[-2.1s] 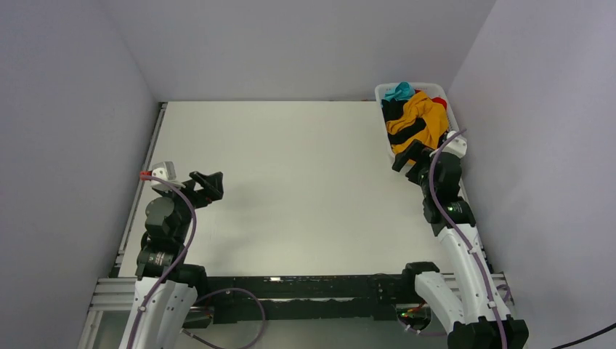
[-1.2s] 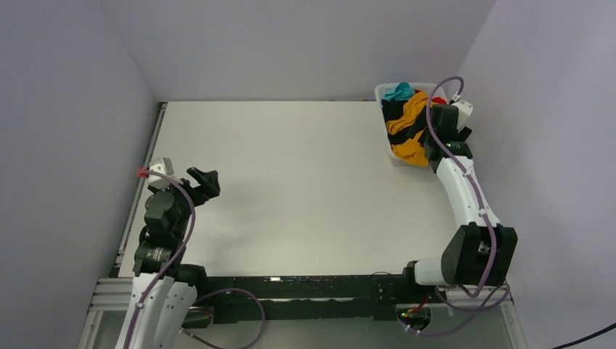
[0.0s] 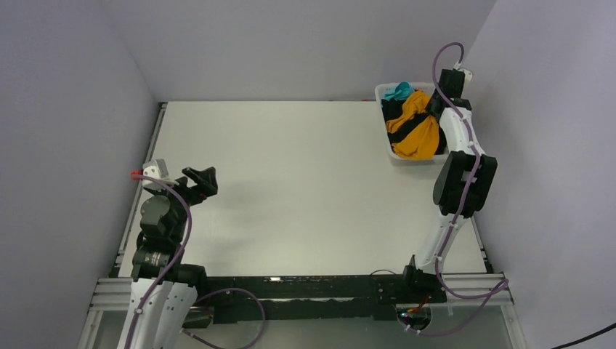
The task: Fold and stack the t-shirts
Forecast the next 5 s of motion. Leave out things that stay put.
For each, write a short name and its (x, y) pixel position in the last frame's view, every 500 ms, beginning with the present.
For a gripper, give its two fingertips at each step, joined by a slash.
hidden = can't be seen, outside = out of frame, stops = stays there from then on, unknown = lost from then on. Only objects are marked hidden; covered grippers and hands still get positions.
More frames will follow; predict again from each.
orange t-shirt: (415, 127) (425, 119) (423, 121) (417, 135) (417, 134) (418, 135) (418, 134) (423, 130) (433, 109) (439, 82) (442, 73)
black t-shirt: (405, 120) (402, 111) (399, 110) (396, 117) (396, 119) (396, 119) (396, 119) (399, 116) (408, 109) (415, 100) (417, 96)
robot's right gripper: (435, 111)/(436, 112) (451, 86)/(453, 87) (447, 88)/(449, 89) (430, 113)/(447, 117) (430, 132)/(447, 137) (436, 104)/(455, 110) (435, 115)/(444, 116) (443, 107)/(444, 107) (469, 68)/(470, 68) (478, 30)/(479, 30) (491, 24)/(492, 24)

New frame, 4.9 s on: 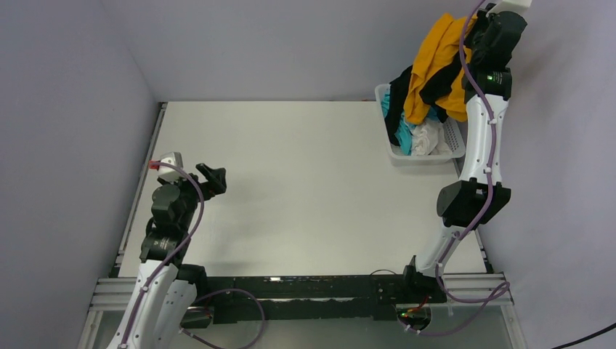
orange t-shirt: (442, 69) (441, 82) (416, 104) (418, 117) (425, 111) (426, 110) (426, 111) (420, 99) (441, 86) (397, 109) (286, 113)
black t-shirt: (415, 94) (423, 101) (411, 110) (411, 115) (422, 117) (424, 118) (424, 118) (409, 110) (407, 108) (417, 112) (420, 113)
robot's right gripper: (480, 22)/(481, 22) (474, 35)/(475, 35) (447, 76)/(448, 76) (429, 82)/(460, 81) (384, 97)/(407, 83) (400, 91)/(409, 88) (414, 85)/(415, 85) (465, 24)/(466, 24) outside outside (290, 33)/(290, 33)

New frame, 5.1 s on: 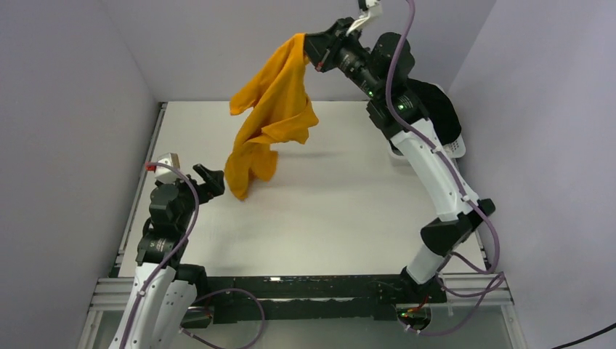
orange t-shirt: (271, 114) (325, 169) (325, 170) (325, 170) (323, 168) (311, 164) (279, 148) (282, 142) (291, 177) (316, 192) (316, 190)
robot's left gripper: (196, 180)/(221, 171) (203, 185)/(227, 173) (221, 187)/(241, 177) (237, 179)/(237, 179) (233, 181)/(233, 181) (226, 177)/(226, 177) (190, 132)/(190, 132) (110, 125)/(110, 125) (163, 118)/(163, 118) (200, 168)/(224, 158) (225, 154)/(247, 144)
robot's right gripper: (298, 36)/(299, 36) (358, 121)/(379, 129) (347, 146)/(374, 149) (345, 179)/(370, 182) (338, 212)/(361, 211) (360, 201)/(360, 201) (387, 122)/(387, 122) (460, 57)/(460, 57) (396, 49)/(396, 49) (346, 130)/(369, 127) (348, 116)/(375, 117)

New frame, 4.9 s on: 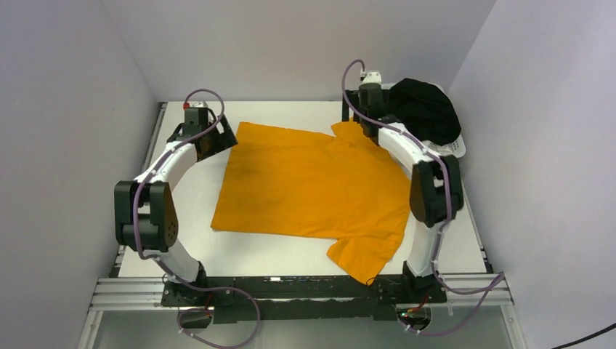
orange t-shirt: (316, 190) (316, 190) (307, 181) (300, 174) stops
robot's left gripper: (213, 153)/(236, 142) (244, 175)/(265, 166) (232, 174)/(251, 162) (213, 164)/(231, 148) (203, 188)/(225, 170) (196, 236)/(211, 217) (204, 216)/(206, 213) (205, 214)/(205, 214) (204, 211)/(204, 211) (205, 214)/(205, 214) (204, 218)/(204, 218)
robot's right gripper: (347, 112)/(373, 111) (343, 162)/(368, 165) (324, 152)/(347, 155) (310, 139)/(333, 140) (336, 153)/(361, 156) (341, 177)/(366, 180) (341, 178)/(366, 181) (341, 196)/(367, 197) (332, 244)/(354, 236) (348, 248)/(354, 246) (353, 247)/(354, 247)

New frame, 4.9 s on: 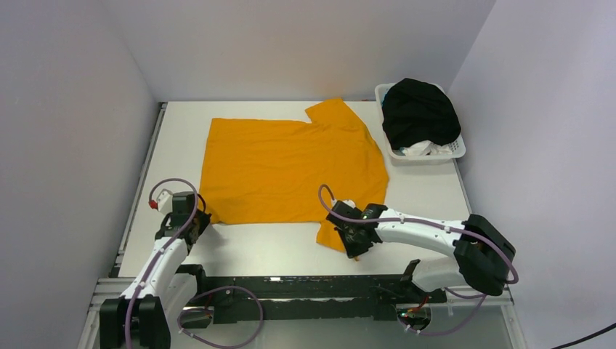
orange t-shirt: (297, 174) (296, 167) (296, 161) (296, 156) (295, 155) (295, 154) (295, 154) (295, 154) (298, 164) (302, 184) (302, 198)
robot's left gripper: (204, 219)/(204, 219) (203, 202)/(203, 202) (203, 182)/(203, 182) (202, 171)/(202, 171) (194, 175)/(208, 156) (213, 171)/(229, 152) (221, 182)/(238, 165) (219, 180)/(237, 164) (223, 175)/(241, 160) (226, 208)/(244, 193) (221, 224)/(240, 207)
robot's right gripper: (352, 254)/(353, 254) (350, 204)/(350, 204) (354, 167)/(355, 167) (352, 150)/(352, 150) (339, 143)/(352, 136) (325, 157)/(348, 158) (312, 158)/(332, 161) (300, 133)/(320, 136) (318, 163)/(340, 166) (329, 204)/(352, 206) (333, 215)/(357, 217)

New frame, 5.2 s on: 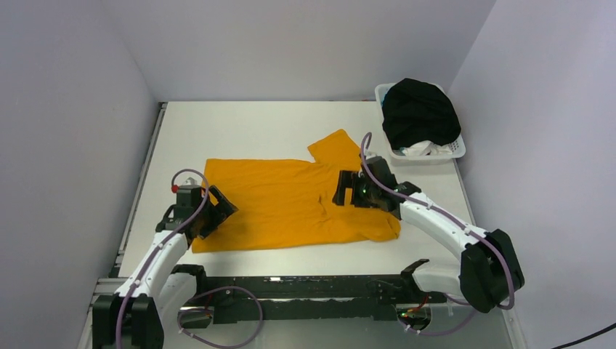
orange t-shirt: (300, 201) (300, 201) (300, 201) (300, 201) (300, 201) (300, 201) (300, 203) (299, 204) (298, 208) (297, 214) (296, 216)
robot's left gripper: (217, 226)/(236, 208) (194, 160)/(214, 144) (198, 158)/(219, 149) (208, 162)/(224, 156) (221, 163)/(221, 163) (222, 163)/(222, 163) (223, 163)/(223, 163) (227, 165)/(227, 165) (224, 181)/(224, 181) (222, 193)/(222, 193) (222, 201)/(222, 201)
robot's right gripper: (334, 199)/(359, 201) (333, 128)/(358, 131) (329, 126)/(352, 125) (332, 129)/(354, 128) (331, 129)/(354, 127) (327, 132)/(346, 130) (337, 137)/(340, 137) (337, 146)/(337, 146) (342, 161)/(342, 161) (359, 175)/(359, 175) (365, 191)/(365, 191)

